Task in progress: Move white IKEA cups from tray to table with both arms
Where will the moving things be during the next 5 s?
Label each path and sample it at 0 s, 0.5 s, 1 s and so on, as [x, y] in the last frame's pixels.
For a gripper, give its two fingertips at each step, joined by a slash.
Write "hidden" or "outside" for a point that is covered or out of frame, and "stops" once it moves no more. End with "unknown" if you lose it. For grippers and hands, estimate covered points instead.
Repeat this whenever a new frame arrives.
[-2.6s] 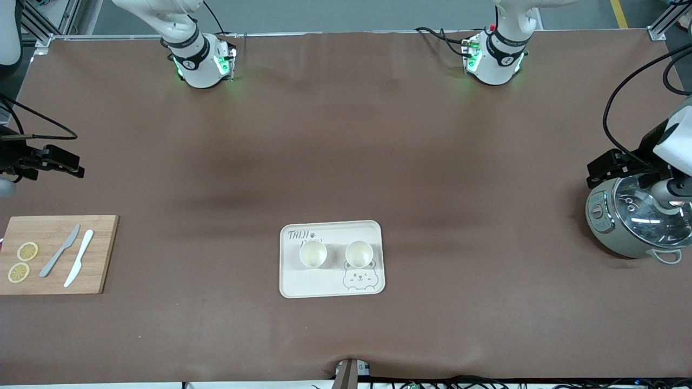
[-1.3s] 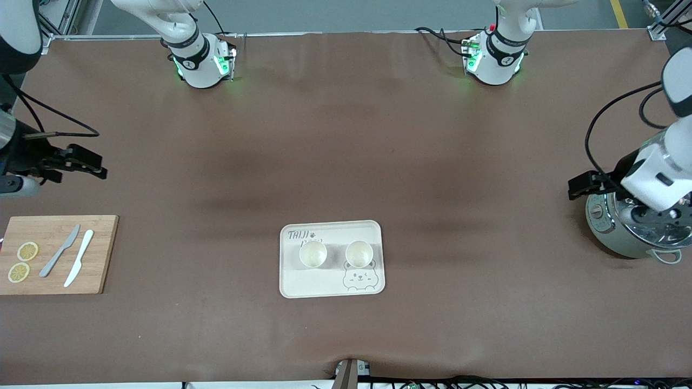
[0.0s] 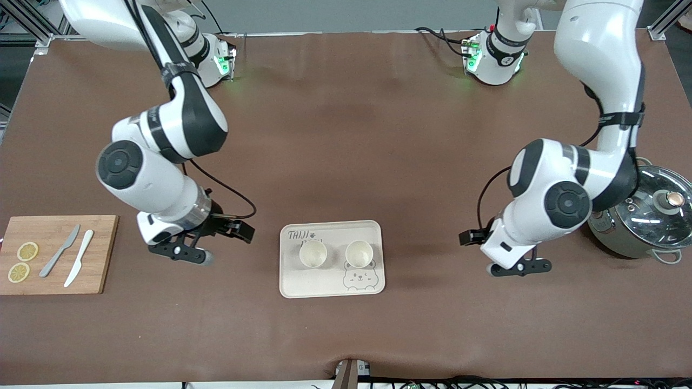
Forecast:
white cup: [359, 254] [359, 254] [359, 254] [359, 254] [359, 254] [359, 254] [360, 254] [365, 255] [390, 258] [415, 261] [441, 264]
robot's left gripper: [466, 242]/[500, 239] [431, 257]/[462, 249] [397, 258]/[426, 248] [376, 256]/[405, 247] [368, 254]/[396, 246] [363, 250]/[391, 242] [369, 252]/[380, 248] [374, 253]/[375, 252] [384, 260]/[385, 259] [414, 261]/[415, 260] [452, 260]/[453, 260]
robot's right gripper: [216, 233]/[249, 239] [242, 235]/[273, 241] [266, 242]/[296, 248] [273, 247]/[301, 254] [280, 248]/[308, 254] [284, 249]/[311, 255] [286, 249]/[314, 255] [292, 250]/[312, 254] [300, 252]/[305, 253] stops

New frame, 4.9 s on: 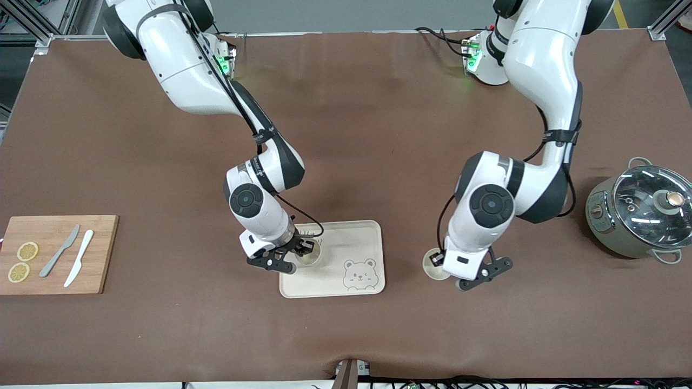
white cup: [307, 252] [257, 254] [205, 256] [160, 259] [149, 262] [158, 270] stops
white cup: [437, 264] [470, 268] [499, 272] [517, 276] stops
robot's left gripper: [447, 260]/[448, 259] [480, 262]/[481, 262] [512, 267]/[513, 266] [528, 271]/[529, 271] [528, 273]/[529, 273] [526, 275]/[532, 271] [522, 285]/[546, 269] [535, 290]/[564, 274] [544, 272]/[578, 260] [567, 242]/[606, 235] [573, 220]/[616, 214]
robot's right gripper: [300, 253]/[301, 253] [264, 252]/[265, 253] [193, 257]/[194, 257] [149, 261]/[150, 261] [136, 267]/[137, 267] [151, 275]/[152, 275] [154, 277]/[155, 276] [154, 278]/[157, 277] [145, 281]/[165, 275] [137, 271]/[165, 261] [102, 249]/[134, 238]

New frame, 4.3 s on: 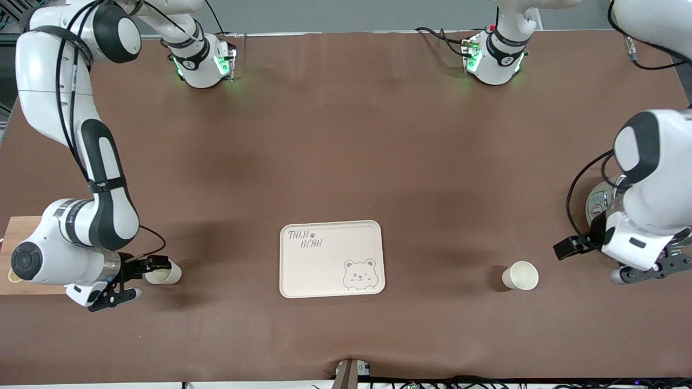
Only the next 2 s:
robot's left gripper: [558, 257]/[595, 248] [572, 227]/[614, 221] [580, 212]/[623, 206] [587, 207]/[632, 202] [595, 195]/[642, 190]
robot's right gripper: [142, 276]/[169, 267] [120, 261]/[149, 250] [70, 224]/[108, 218] [11, 167]/[58, 168] [44, 156]/[88, 157]

